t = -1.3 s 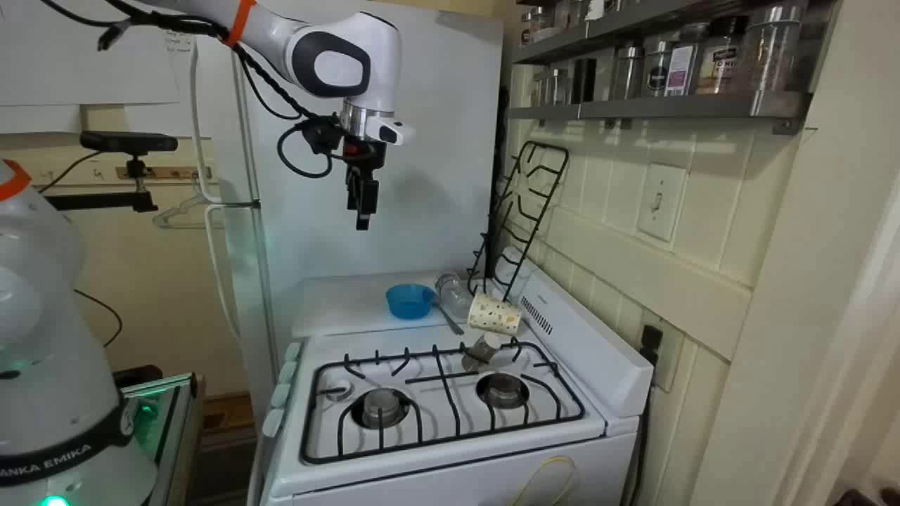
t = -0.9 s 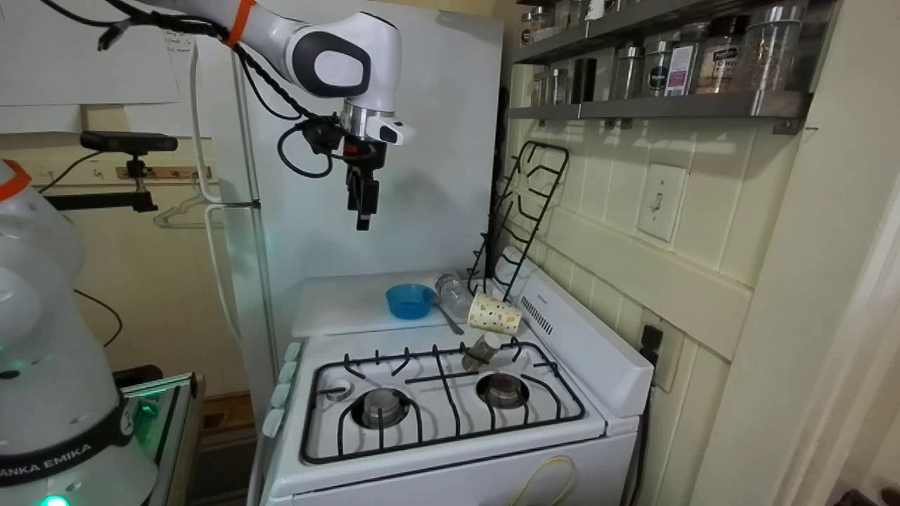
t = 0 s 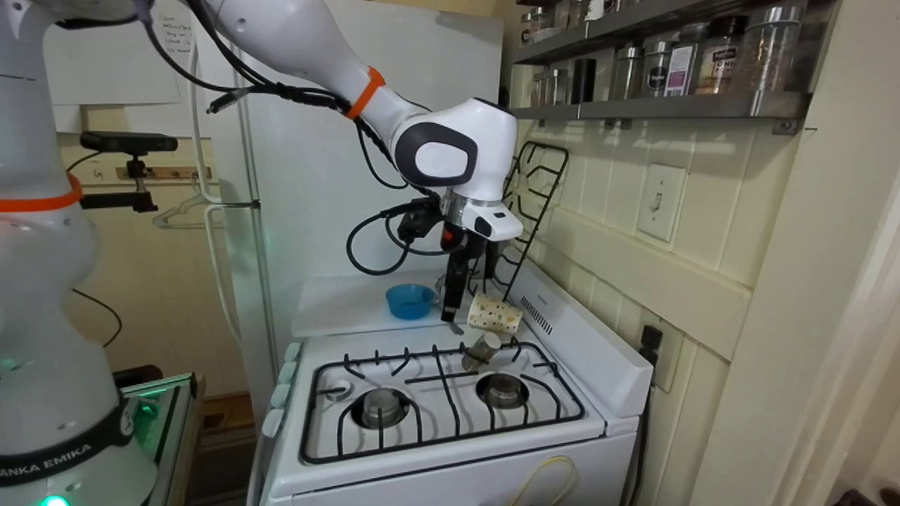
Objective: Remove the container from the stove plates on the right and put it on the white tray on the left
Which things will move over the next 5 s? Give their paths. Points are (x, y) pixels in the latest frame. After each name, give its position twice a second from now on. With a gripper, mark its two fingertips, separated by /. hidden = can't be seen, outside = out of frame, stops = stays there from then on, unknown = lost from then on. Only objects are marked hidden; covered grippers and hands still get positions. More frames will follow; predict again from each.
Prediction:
small glass spice jar: (481, 351) (481, 351) (481, 351) (481, 351) (481, 351) (483, 347) (487, 341) (484, 302) (453, 268) (432, 259) (416, 258)
gripper: (448, 321)/(450, 295) (467, 322)/(460, 296) (491, 333)/(475, 301) (488, 349)/(472, 317) (495, 363)/(479, 331) (495, 361)/(484, 339) (497, 351)/(488, 335) (504, 297)/(492, 287) (461, 258)/(446, 254) (455, 249)/(438, 246) (425, 238)/(408, 239)

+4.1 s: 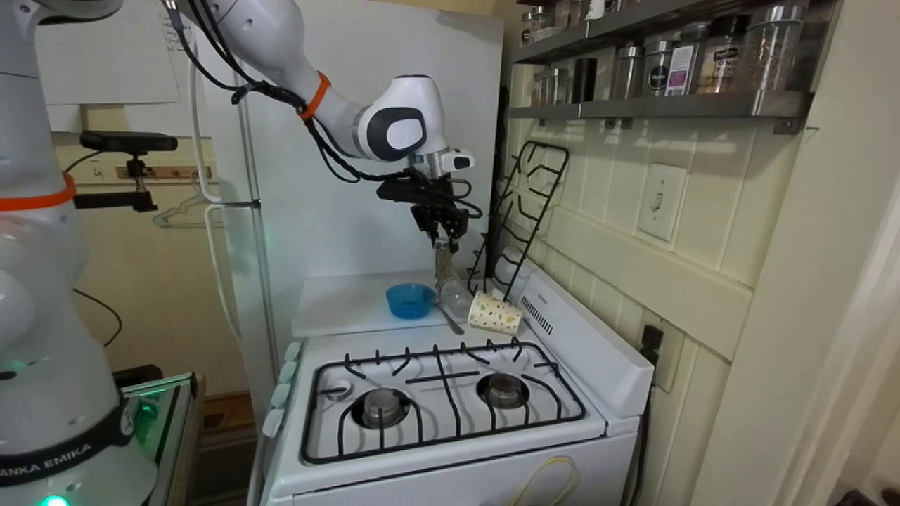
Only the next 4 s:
small glass spice jar: (443, 260) (428, 259) (412, 257) (399, 256) (408, 264) (416, 276) stops
gripper: (455, 252)/(439, 249) (452, 247)/(435, 245) (421, 241)/(403, 241) (407, 245)/(390, 248) (416, 254)/(400, 258) (423, 264)/(407, 267) (426, 264)/(403, 268) (441, 250)/(410, 254) (440, 249)/(405, 252)

